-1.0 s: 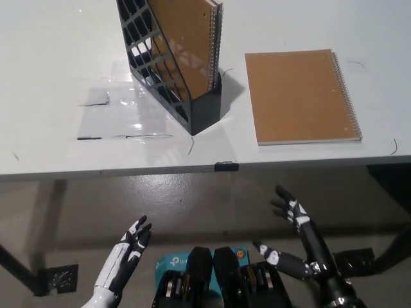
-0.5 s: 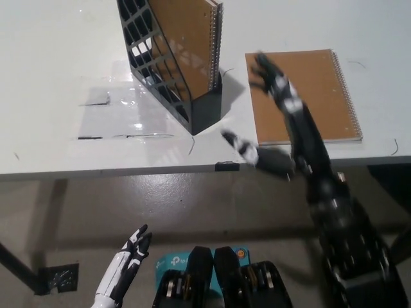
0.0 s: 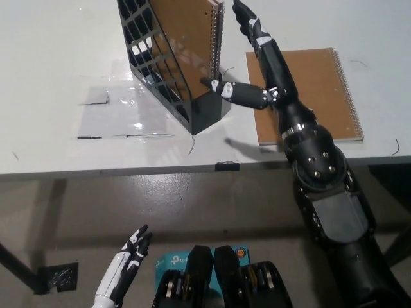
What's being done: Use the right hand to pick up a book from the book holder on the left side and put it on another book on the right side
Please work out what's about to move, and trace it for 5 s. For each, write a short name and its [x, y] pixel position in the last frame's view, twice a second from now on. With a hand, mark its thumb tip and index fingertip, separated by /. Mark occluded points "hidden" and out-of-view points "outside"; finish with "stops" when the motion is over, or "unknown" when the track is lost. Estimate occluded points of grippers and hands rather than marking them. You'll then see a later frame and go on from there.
brown spiral notebook: [184, 38] [184, 38] [184, 38] [184, 38] [184, 38] [184, 38] [177, 38] [169, 38] [174, 35] [179, 18] [194, 4]
left robot hand: [151, 234]/[146, 225] [151, 234]/[146, 227] [151, 235]/[147, 227] [151, 235]/[147, 227] [151, 235]/[147, 227] [152, 234]/[148, 226] [151, 233]/[148, 224] [151, 232]/[148, 223] [150, 239]/[149, 226] [148, 242]/[149, 227] [147, 242]/[150, 226]
right robot hand: [201, 80]/[235, 0] [193, 73]/[227, 0] [186, 58]/[222, 0] [178, 49]/[214, 0] [174, 48]/[212, 0] [174, 53]/[214, 0] [187, 40]/[212, 7] [183, 34]/[216, 4] [194, 28]/[223, 5] [210, 9]/[229, 2] outside

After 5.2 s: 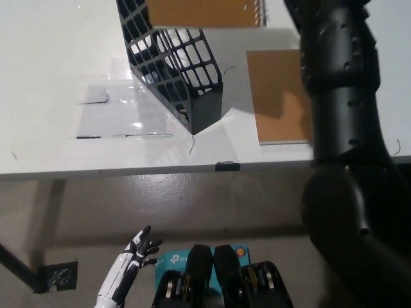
brown spiral notebook: [203, 0] hidden hidden [288, 38] [300, 60] [312, 73] [317, 84] [318, 87] stops
left robot hand: [148, 241]/[150, 226] [149, 242]/[151, 228] [151, 247]/[151, 233] [152, 251]/[151, 239] [152, 251]/[151, 239] [153, 251]/[151, 239] [152, 248]/[152, 236] [151, 246]/[152, 233] [150, 240]/[153, 228] [150, 228]/[154, 216] [149, 211]/[154, 198]
right robot hand: outside outside outside [330, 0]/[339, 4] [340, 3]/[342, 13] [349, 23]/[363, 21] [355, 37]/[375, 20] outside outside [341, 127]/[379, 75] [307, 190]/[343, 134]

